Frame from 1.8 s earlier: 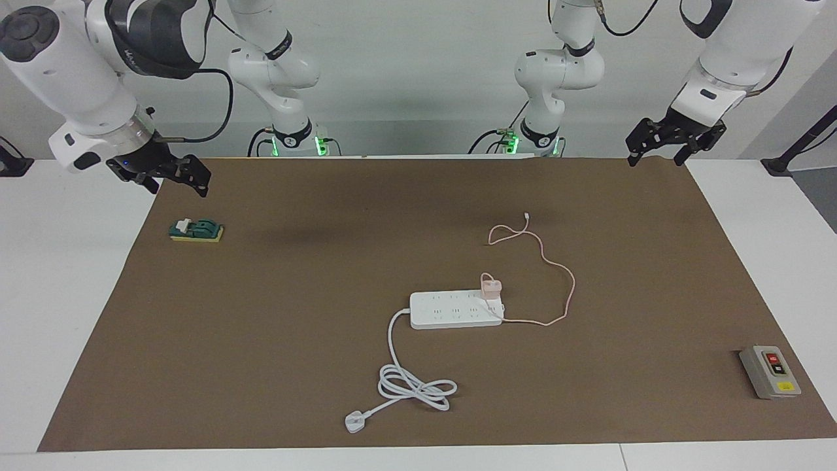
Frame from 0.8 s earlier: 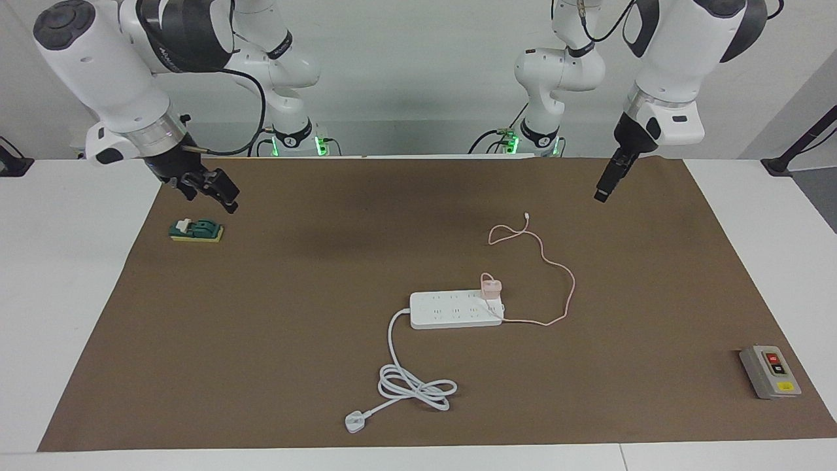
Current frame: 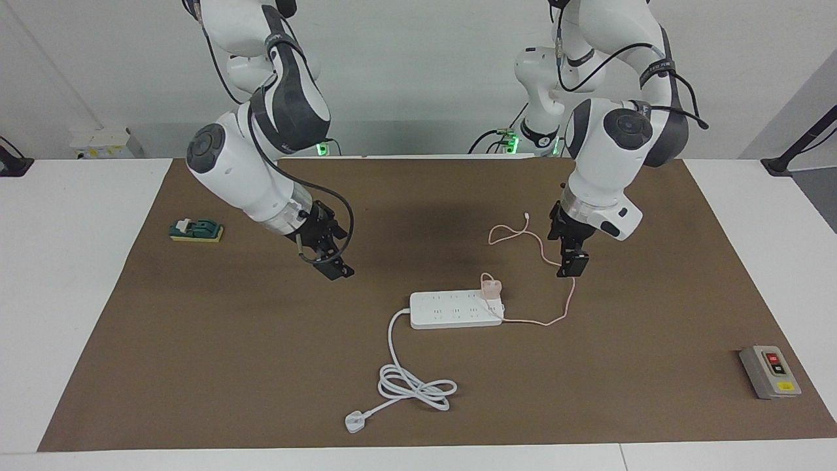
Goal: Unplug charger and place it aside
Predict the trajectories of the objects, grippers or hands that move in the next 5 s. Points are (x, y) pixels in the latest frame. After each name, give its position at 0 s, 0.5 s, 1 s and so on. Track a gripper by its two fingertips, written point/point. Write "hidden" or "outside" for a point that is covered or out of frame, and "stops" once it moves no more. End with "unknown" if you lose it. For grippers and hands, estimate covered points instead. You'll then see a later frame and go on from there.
robot's left gripper: (563, 274)/(553, 240) (541, 288)/(530, 255) (502, 300)/(497, 266) (497, 309)/(492, 274) (498, 308)/(493, 274) (496, 313)/(491, 279) (491, 305)/(487, 273) (495, 301)/(491, 270) (495, 301)/(492, 271) (494, 301)/(491, 273) (493, 298)/(491, 287)
robot's right gripper: (342, 237)/(348, 271) (396, 265)/(404, 299) (409, 278)/(414, 312) (419, 283)/(421, 318) (418, 289)/(418, 323) (419, 287)/(424, 319) (418, 287)/(428, 317) (419, 292)/(428, 323) stops

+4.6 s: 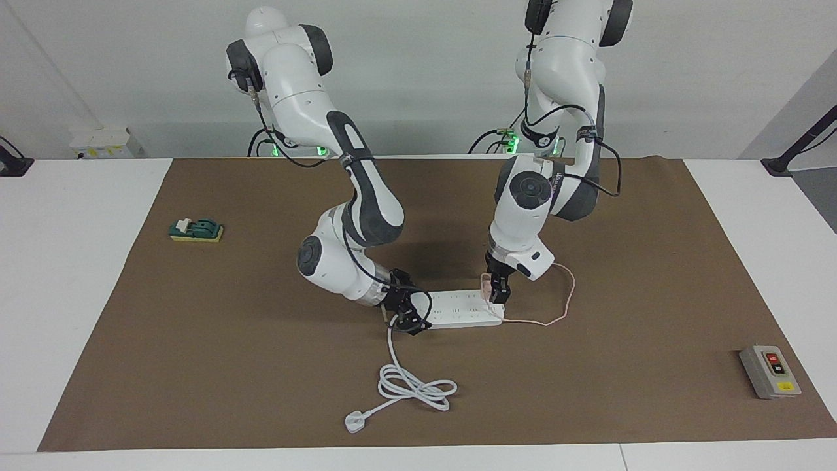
pink charger with cable: (492, 288) (492, 288) (492, 288) (493, 285) (499, 273) (519, 266) (565, 248) (638, 215) (630, 212) (591, 218) (584, 224)
robot's left gripper: (494, 300)/(491, 275) (493, 298)/(491, 287) (493, 298)/(491, 287) (493, 297)/(492, 287) (501, 278)/(501, 267) (518, 271)/(521, 260) (570, 246)/(579, 239) (632, 216)/(643, 214) (629, 213)/(637, 214) (587, 218)/(594, 222) (580, 225)/(587, 229)
robot's right gripper: (420, 295)/(428, 325) (420, 295)/(428, 325) (421, 295)/(428, 325) (421, 295)/(428, 325) (421, 295)/(428, 325) (421, 295)/(428, 325) (423, 295)/(431, 326) (423, 294)/(431, 325) (422, 289)/(431, 320) (364, 274)/(378, 304) (297, 246)/(324, 268)

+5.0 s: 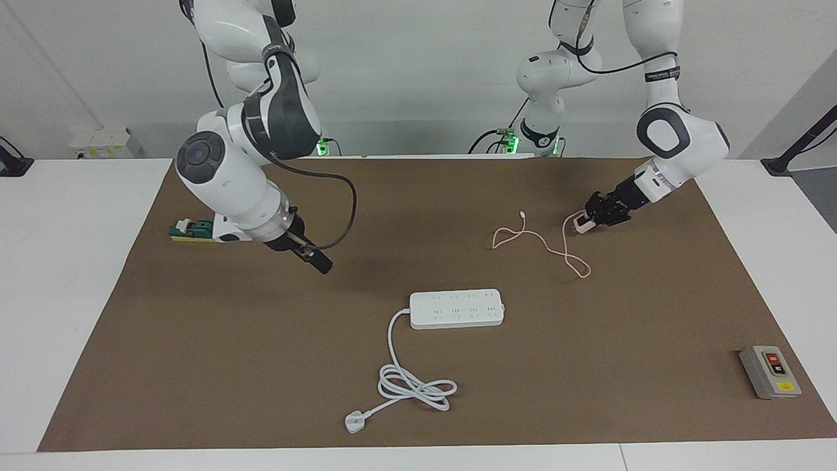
robot's left gripper: (580, 225)/(587, 228) (580, 225)/(587, 229) (590, 220)/(605, 229) (602, 215)/(623, 224) (643, 201)/(669, 205) (664, 182)/(695, 179) (665, 173)/(693, 162) (655, 176)/(687, 166) (657, 178)/(691, 171) (658, 178)/(693, 171) (648, 180)/(684, 175)
robot's right gripper: (302, 247)/(329, 269) (218, 233)/(256, 245) (213, 211)/(256, 213) (196, 210)/(240, 210) (180, 198)/(226, 197) (156, 186)/(203, 183) (161, 186)/(207, 186) (164, 194)/(212, 193) stops

